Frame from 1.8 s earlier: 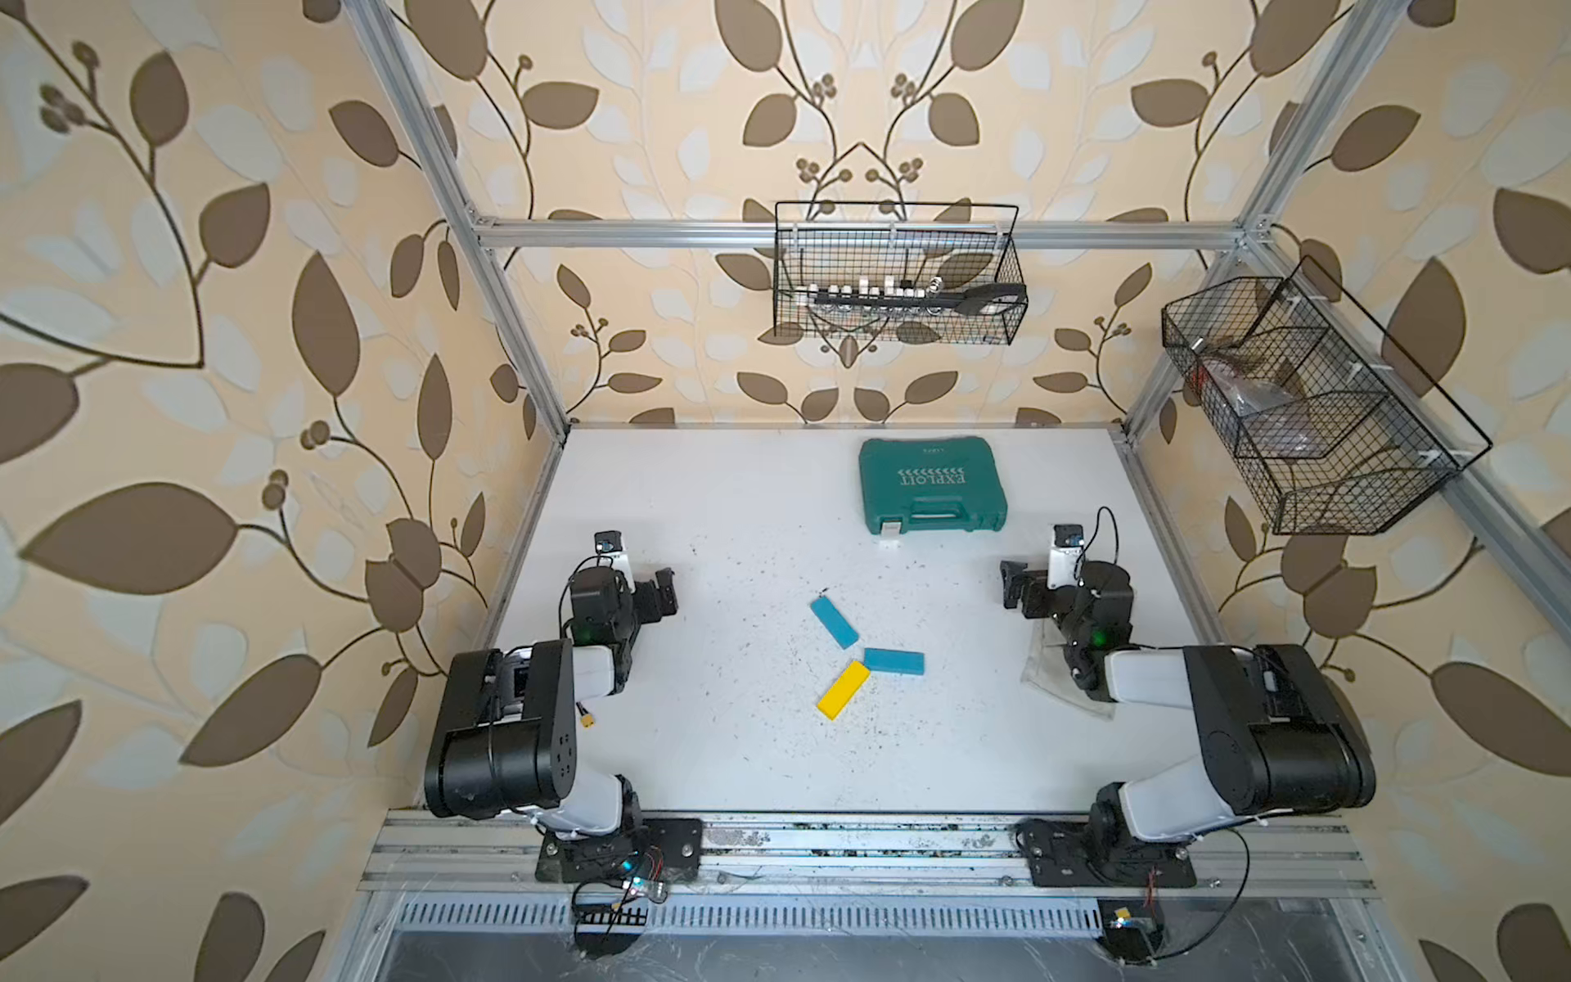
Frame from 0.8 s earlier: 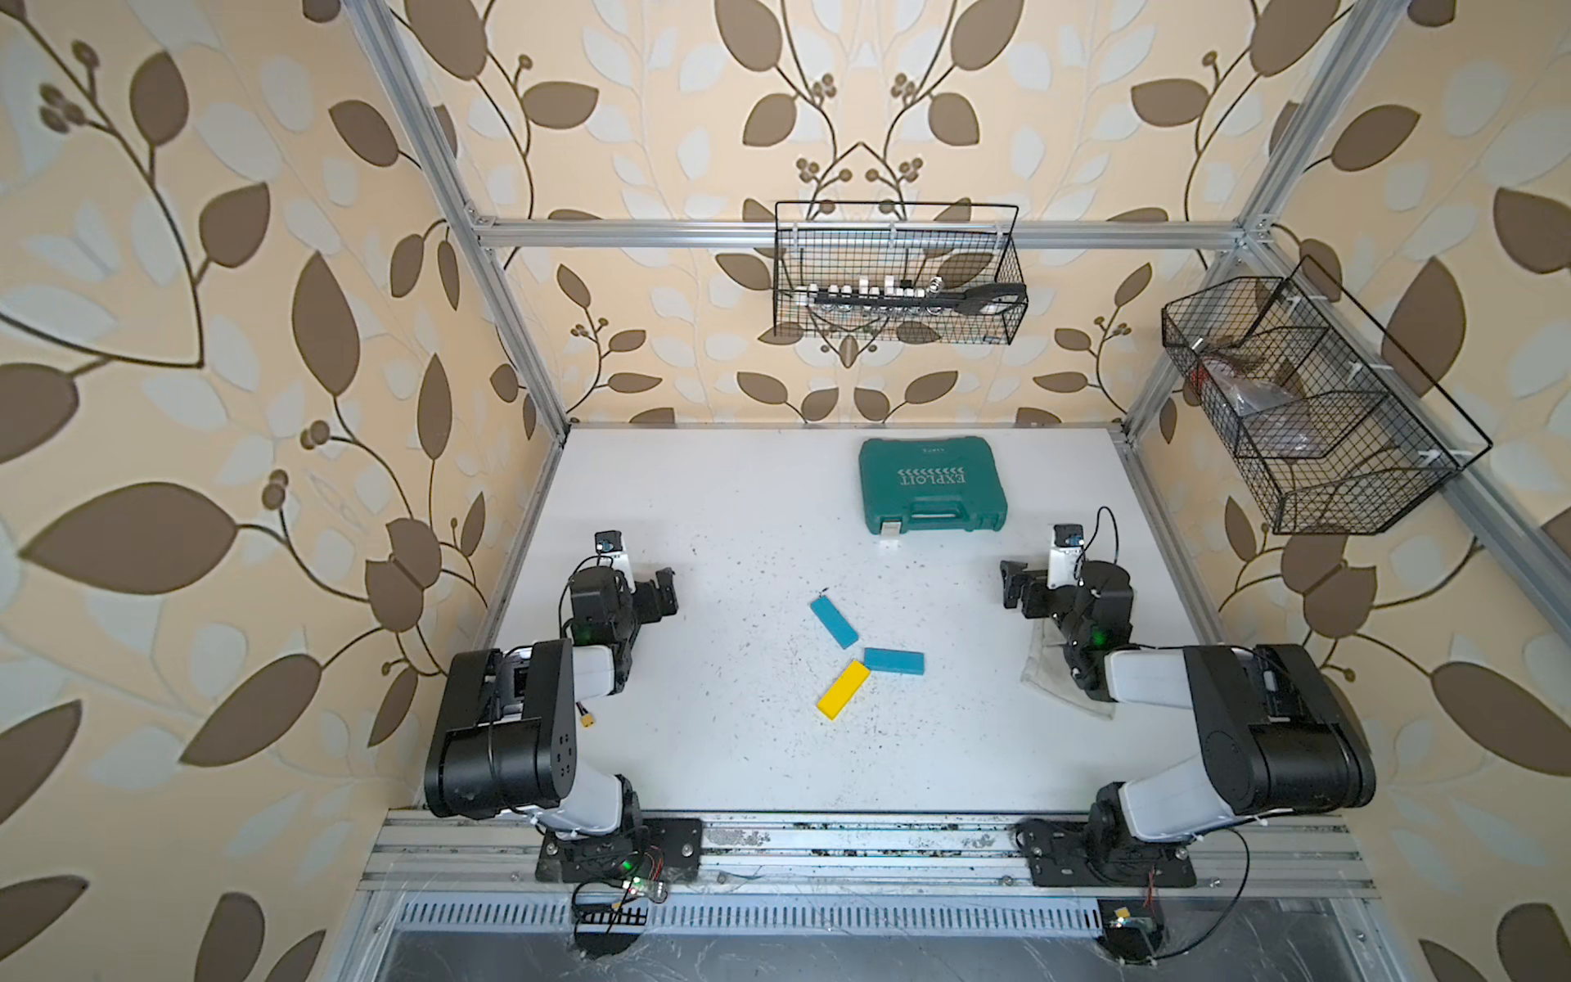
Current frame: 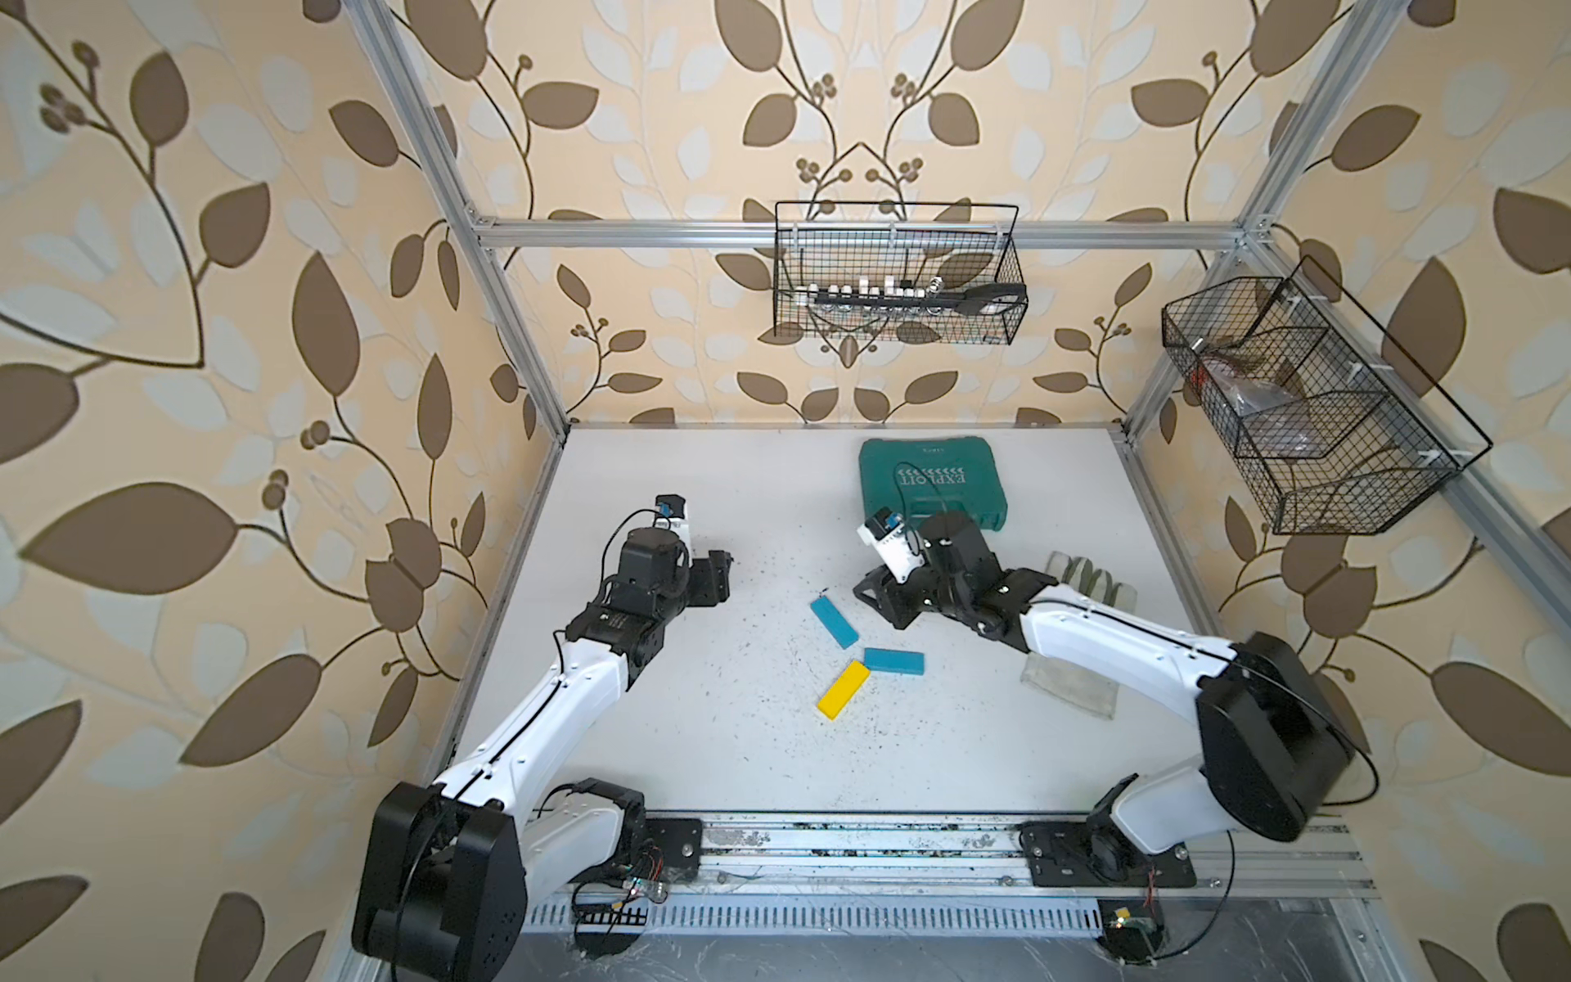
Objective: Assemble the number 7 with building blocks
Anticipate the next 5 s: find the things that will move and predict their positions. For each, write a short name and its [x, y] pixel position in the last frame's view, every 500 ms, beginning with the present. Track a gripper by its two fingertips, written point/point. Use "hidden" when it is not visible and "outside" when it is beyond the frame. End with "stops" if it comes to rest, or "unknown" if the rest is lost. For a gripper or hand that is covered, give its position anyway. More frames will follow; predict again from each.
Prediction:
blue block: [835, 621] [835, 621] [835, 621] [835, 619] [826, 614] [821, 612] [823, 603] [838, 581] stops
right gripper: [859, 594]/[908, 557] [833, 627]/[871, 596] [825, 638]/[857, 611] [827, 632]/[846, 616] [827, 629]/[842, 614] [823, 624]/[835, 609] [831, 615]/[836, 595] [849, 592]/[849, 570] [853, 588]/[851, 565] [861, 616]/[874, 588] [884, 660]/[916, 627]

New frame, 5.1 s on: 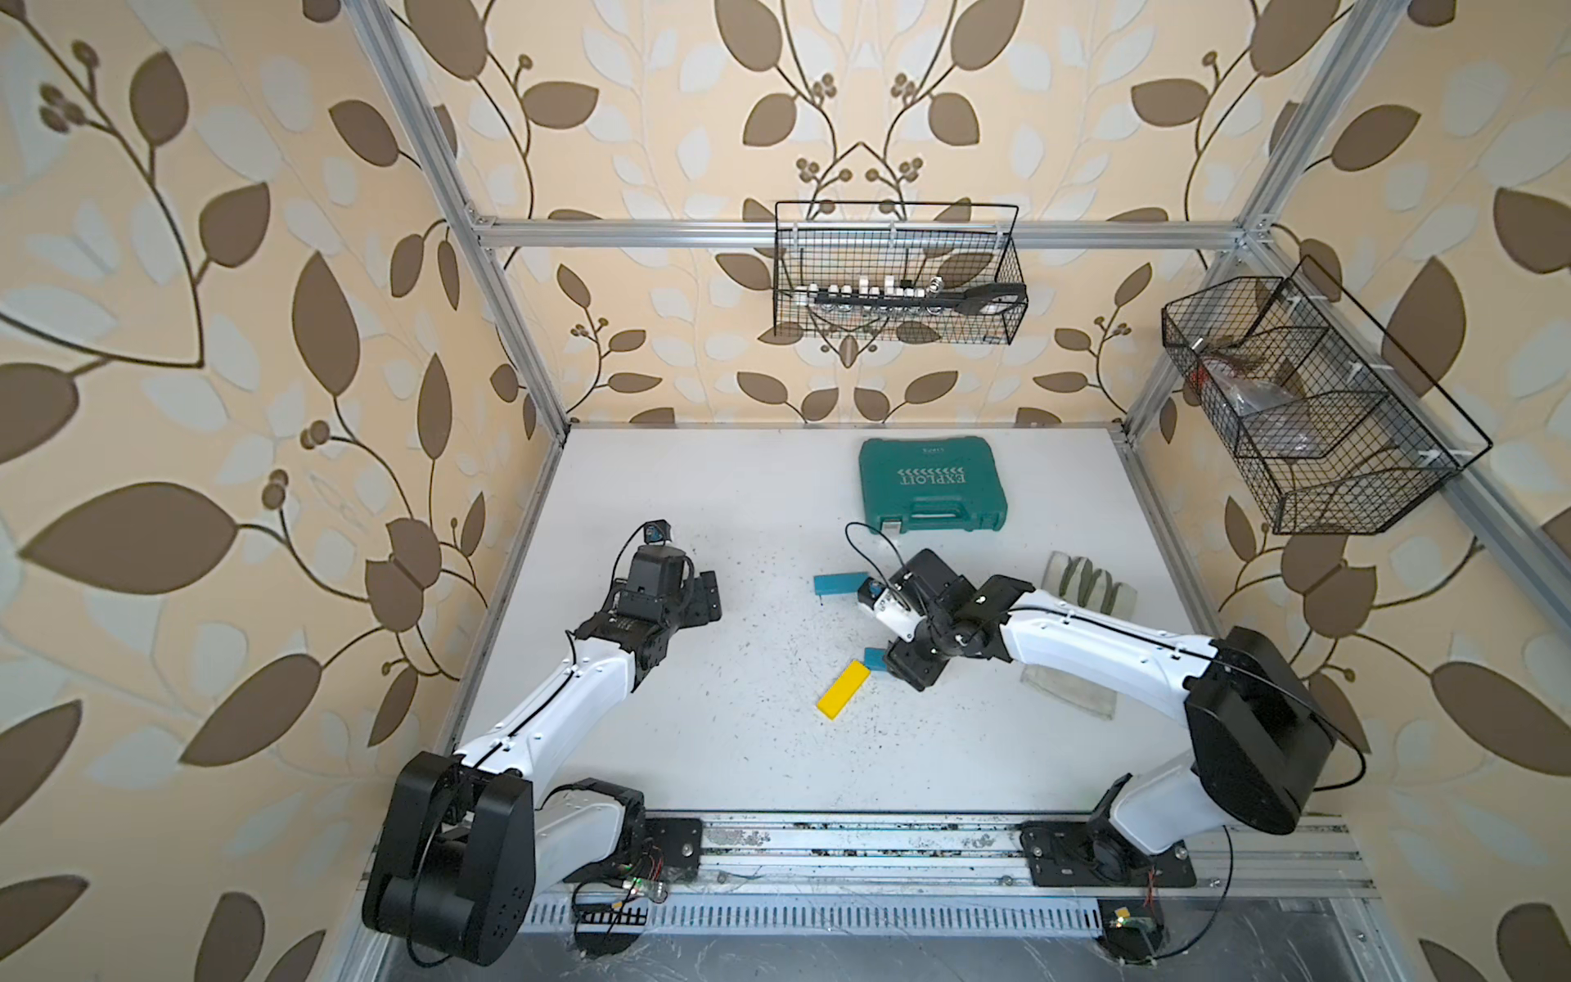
blue block: [893, 660] [893, 662] [889, 660] [890, 637] [889, 624] [884, 624] [878, 624] stops
right gripper: [893, 678]/[918, 648] [890, 676]/[903, 652] [879, 666]/[892, 650] [879, 632]/[899, 624] [877, 610]/[902, 610] [872, 610]/[897, 612] [868, 610]/[892, 614] stops

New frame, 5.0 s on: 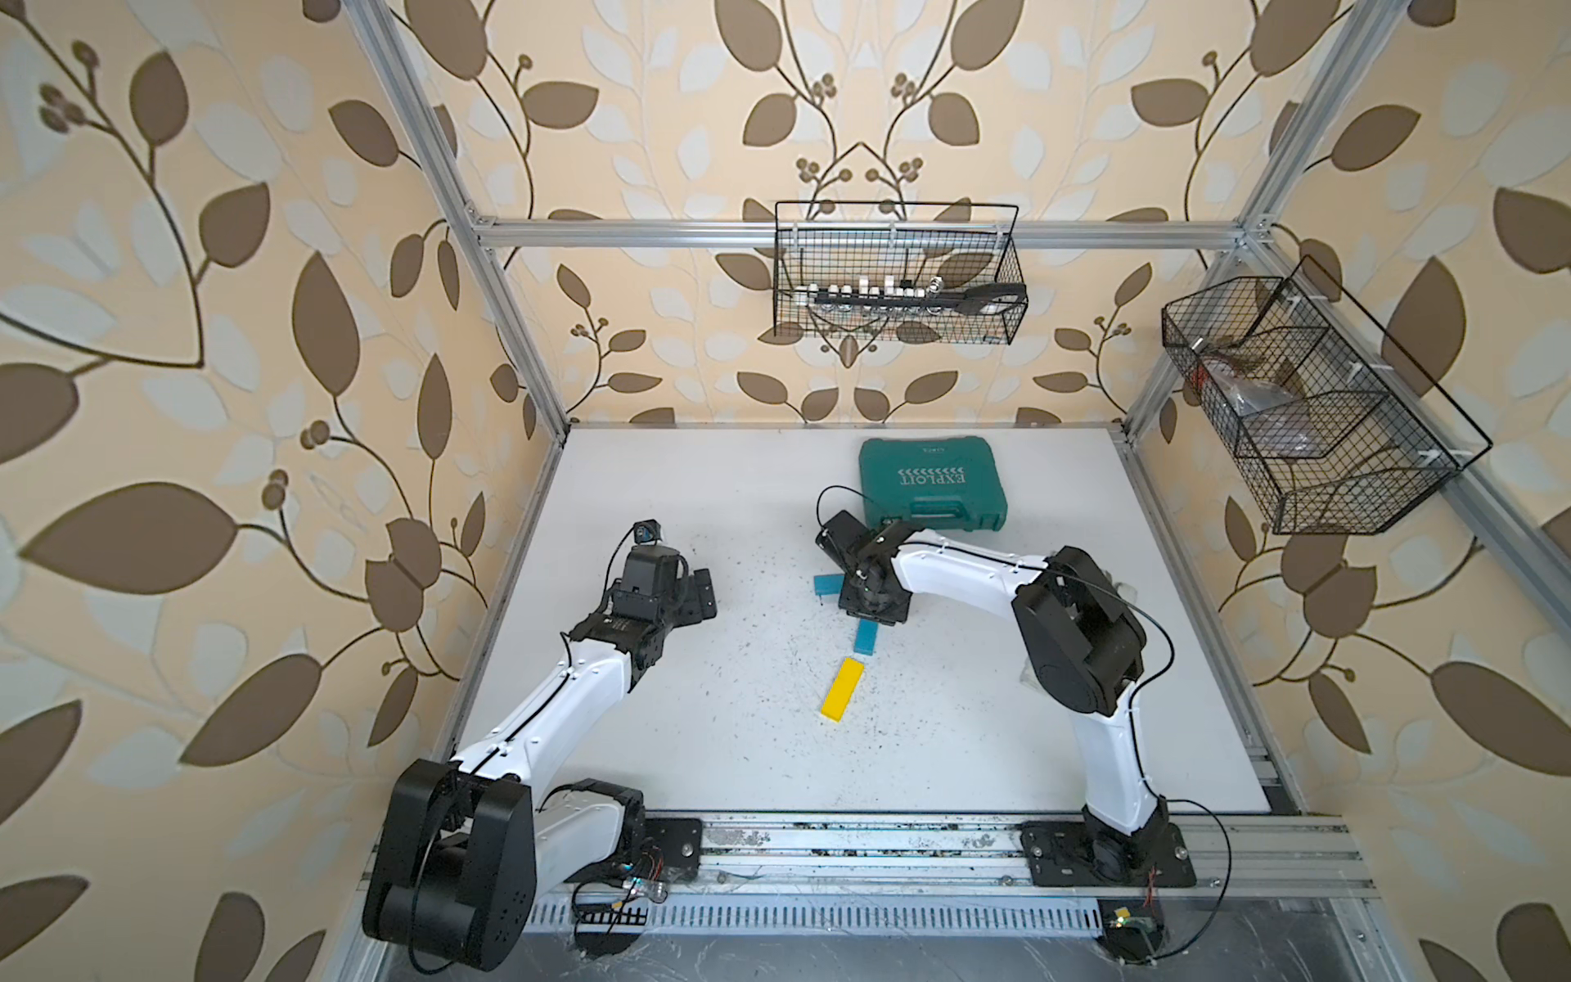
right gripper: [859, 614]/[884, 619] [866, 609]/[890, 614] [865, 606]/[889, 611] [863, 604]/[888, 608] [862, 601]/[886, 606] [857, 601]/[891, 609] [840, 638]/[896, 646] [822, 684]/[877, 697] [827, 696]/[869, 707] [842, 687]/[869, 695] [845, 687]/[872, 693]

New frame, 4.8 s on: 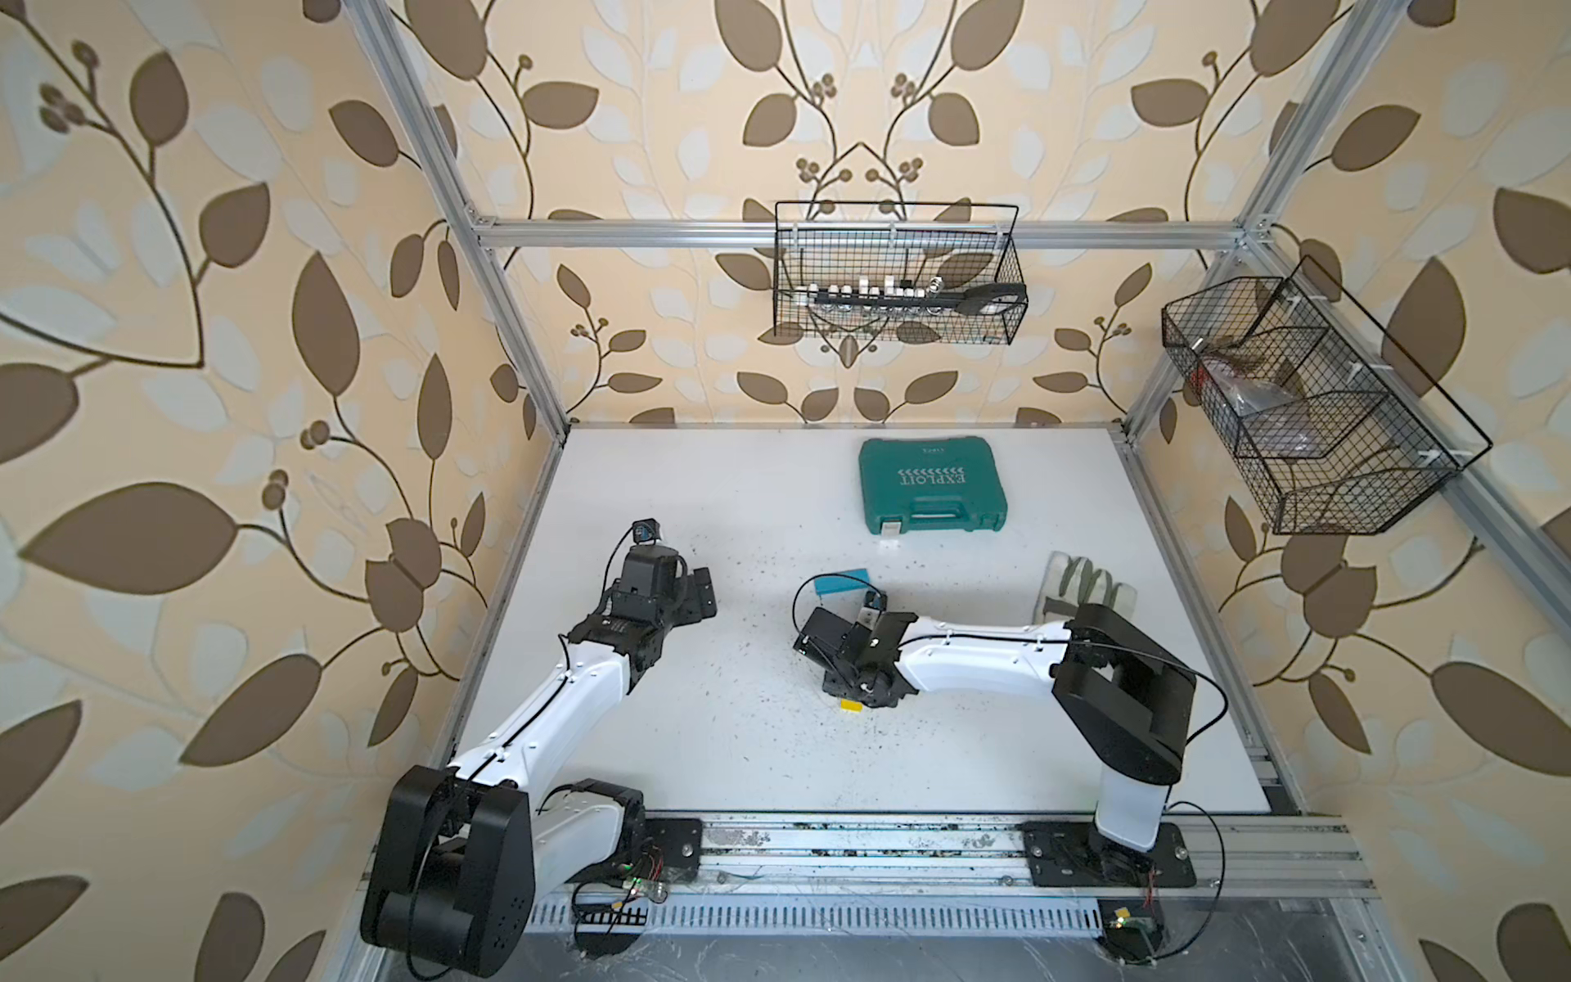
left gripper: [702, 574]/[633, 579] [702, 574]/[633, 579] [702, 574]/[633, 579] [702, 574]/[633, 579] [702, 574]/[633, 579] [702, 574]/[633, 579] [702, 574]/[633, 579] [696, 574]/[625, 580] [674, 571]/[597, 580] stops
right gripper: [842, 687]/[869, 695] [849, 686]/[876, 692] [854, 684]/[881, 689] [852, 680]/[879, 685] [849, 673]/[876, 678] [848, 670]/[876, 674] [838, 671]/[881, 678] [868, 647]/[947, 658] [1016, 542]/[1097, 550] [1026, 563]/[1095, 569] [1013, 570]/[1081, 572]

